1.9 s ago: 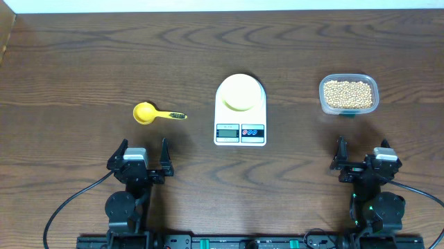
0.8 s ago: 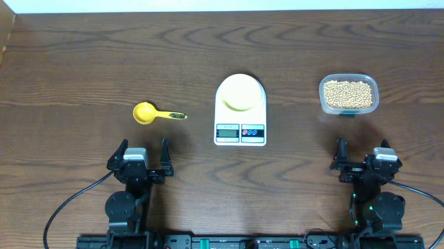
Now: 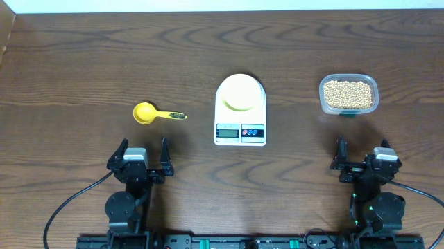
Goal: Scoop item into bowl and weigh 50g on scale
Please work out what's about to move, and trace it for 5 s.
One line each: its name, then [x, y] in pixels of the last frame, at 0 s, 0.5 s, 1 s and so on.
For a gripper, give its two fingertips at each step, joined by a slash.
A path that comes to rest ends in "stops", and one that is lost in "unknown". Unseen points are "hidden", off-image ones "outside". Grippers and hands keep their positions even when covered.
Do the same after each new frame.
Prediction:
robot's left gripper: [128, 140]/[164, 140] [122, 135]/[159, 134] [95, 76]/[140, 73] [111, 105]/[148, 102] [110, 111]/[142, 105] [114, 108]/[144, 102] [113, 111]/[141, 105] [116, 121]/[143, 116] [125, 119]/[133, 117] [129, 117]/[130, 117] [129, 115]/[130, 115]
robot's right gripper: [341, 138]/[381, 141] [350, 131]/[393, 135] [377, 87]/[432, 89] [313, 94]/[348, 87] [302, 99]/[332, 96] [301, 110]/[330, 111] [301, 111]/[330, 111] [301, 111]/[330, 111] [301, 108]/[330, 109] stops

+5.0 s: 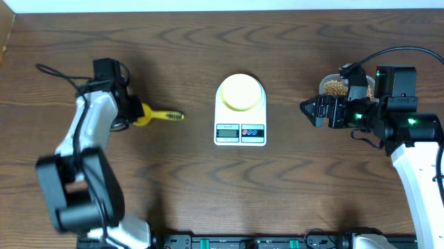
yellow measuring scoop: [152, 114] [177, 109] [201, 105] [223, 100] [229, 97] [231, 95] [232, 93] [234, 94] [245, 92] [276, 81] [316, 77]
robot's left gripper: [129, 115]/[130, 115] [140, 99]/[141, 99] [190, 100]/[191, 100] [205, 100]/[206, 100] [212, 97]/[213, 97] [214, 95]/[215, 95] [213, 91]/[213, 91] [214, 91]/[217, 91] [210, 91]/[221, 90] [208, 111]/[224, 114] [221, 129]/[236, 136]
robot's right gripper: [301, 106]/[330, 105] [288, 100]/[313, 96] [256, 99]/[274, 90] [247, 103]/[260, 94] [248, 99]/[257, 94] [251, 97]/[254, 96] [250, 97]/[254, 96] [252, 97]/[252, 97] [258, 95]/[258, 95] [286, 76]/[286, 76] [315, 84]/[315, 84]

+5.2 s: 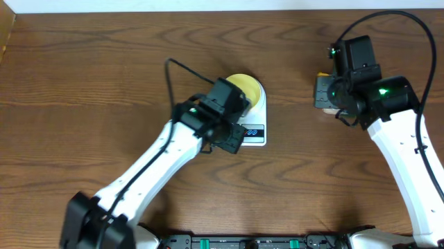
robot's left gripper: [228, 134]/[242, 142] [243, 137]/[256, 145] [246, 136]/[259, 144] [247, 132]/[260, 140] [247, 132]/[260, 140] [246, 130]/[259, 138] [246, 132]/[258, 140] [246, 131]/[259, 139] [246, 132]/[258, 140] [246, 132]/[258, 140] [246, 125]/[259, 133]
robot's right gripper: [328, 91]/[328, 91] [348, 97]/[348, 97] stops

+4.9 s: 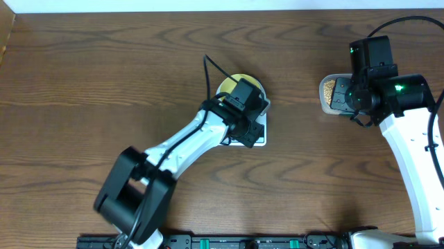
robot's left gripper: [246, 128]/[258, 137] [224, 109]/[240, 117] [189, 130]/[208, 137] [186, 138]/[206, 145] [198, 143]/[216, 153] [204, 140]/[221, 152] [204, 134]/[224, 148] [199, 130]/[228, 151] stops
robot's right gripper: [347, 97]/[347, 97] [347, 98]/[347, 98] [347, 98]/[347, 98] [352, 100]/[352, 100] [357, 100]/[357, 100] [361, 103]/[361, 103] [370, 108]/[370, 108] [369, 100]/[369, 100] [370, 92]/[370, 92] [366, 90]/[366, 90] [363, 91]/[363, 91]

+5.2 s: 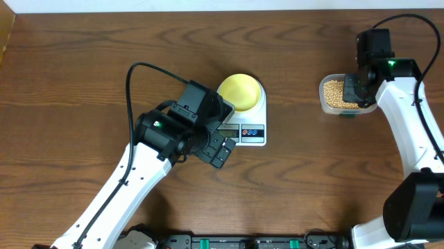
robot's right gripper: [361, 94]/[361, 94] [356, 96]/[356, 96] [351, 96]/[351, 96] [349, 96]/[349, 96] [347, 99]/[347, 99] [347, 100]/[347, 100] [349, 103]/[349, 103] [352, 105]/[352, 105] [354, 106]/[354, 106] [358, 109]/[358, 109] [358, 110]/[358, 110]

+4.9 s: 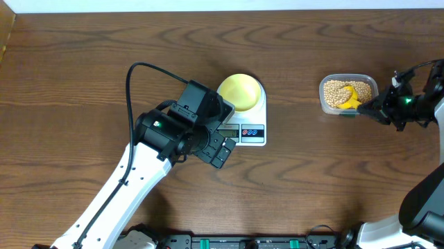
yellow measuring scoop: [352, 100] [352, 101] [353, 96] [353, 92] [351, 85] [342, 77] [316, 69] [280, 68] [259, 76] [257, 81] [254, 86]
robot's right gripper: [359, 109]/[359, 109] [363, 113]/[363, 113] [362, 107]/[362, 107] [365, 101]/[365, 101] [363, 98]/[363, 98] [360, 88]/[360, 88] [324, 76]/[324, 76] [297, 79]/[297, 79] [277, 85]/[277, 85] [271, 89]/[271, 89] [265, 94]/[265, 94]

